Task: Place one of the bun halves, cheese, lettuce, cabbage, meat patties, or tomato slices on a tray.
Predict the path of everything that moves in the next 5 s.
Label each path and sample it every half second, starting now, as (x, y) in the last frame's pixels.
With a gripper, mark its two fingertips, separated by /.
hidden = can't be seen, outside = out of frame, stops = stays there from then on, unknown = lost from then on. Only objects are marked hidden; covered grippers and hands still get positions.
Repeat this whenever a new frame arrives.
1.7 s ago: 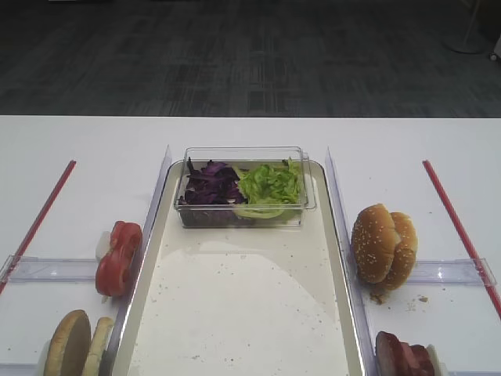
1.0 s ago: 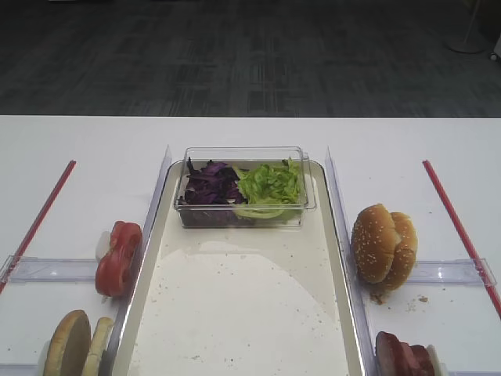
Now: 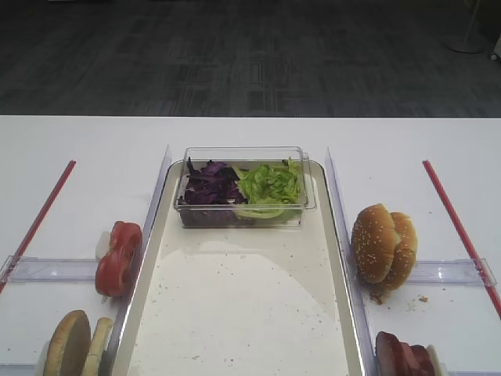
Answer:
robot's left gripper: outside outside outside outside outside outside outside/(17, 331) outside outside (10, 355)/(70, 371) (44, 356)/(96, 368)

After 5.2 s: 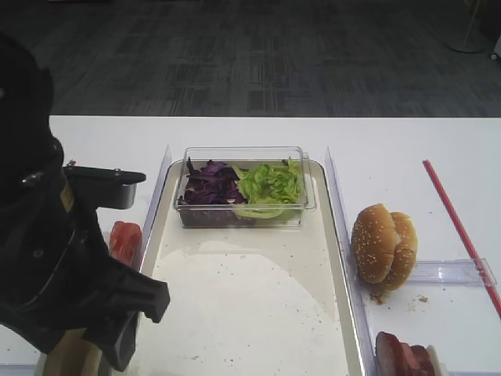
pale bun half: (95, 356) (95, 356) (95, 356) (95, 356) (95, 356) (94, 357) (91, 358) (86, 360) (84, 360) (107, 332) (134, 299)
golden-brown bun half: (67, 352) (67, 352) (65, 352) (64, 353) (64, 353) (63, 353) (64, 354) (65, 355) (65, 356) (77, 355) (92, 354)
robot's left gripper: (61, 348)/(112, 357) (82, 353)/(132, 363) (82, 350)/(130, 361) (88, 348)/(128, 358) (85, 361)/(123, 371) (86, 359)/(114, 367) (85, 355)/(103, 361) (90, 357)/(96, 358) (89, 358)/(93, 359) (98, 338)/(102, 339) (131, 290)/(134, 291)

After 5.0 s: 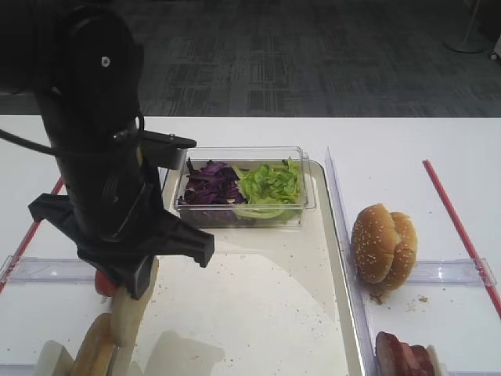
pale bun half: (134, 299) (142, 291) (149, 295) (194, 276) (230, 263) (236, 274) (241, 284) (239, 289) (238, 296) (237, 304) (229, 295)
robot's left gripper: (131, 290)/(134, 291) (141, 278)/(144, 279) (146, 281)/(149, 282) (186, 292)/(189, 293) (223, 237)/(225, 236) (228, 260)/(230, 260) (234, 272)/(235, 272) (227, 278)/(229, 278) (231, 287)/(232, 287) (230, 297)/(232, 297) (218, 284)/(219, 283)

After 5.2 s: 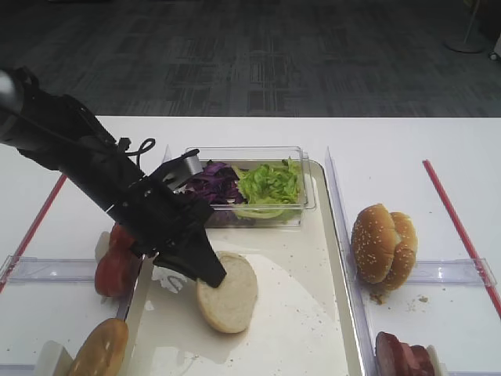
pale bun half: (227, 292) (228, 291) (227, 292) (226, 290) (226, 284) (224, 281) (225, 288) (230, 304) (232, 309) stops
robot's left gripper: (218, 282)/(219, 282) (219, 281)/(221, 281) (219, 282)/(220, 281) (214, 285)/(220, 283) (213, 273)/(224, 269) (209, 275)/(221, 271) (206, 278)/(222, 274) (195, 290)/(216, 287) (199, 278)/(221, 274) (199, 259)/(223, 263) (150, 207)/(177, 216)

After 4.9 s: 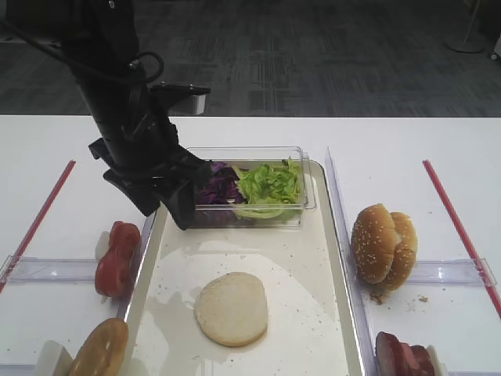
robot's left gripper: (158, 214)/(185, 222) (135, 197)/(162, 208) (114, 189)/(141, 200) (33, 173)/(63, 178) (17, 172)/(48, 175) (3, 141)/(38, 146) outside outside outside stops

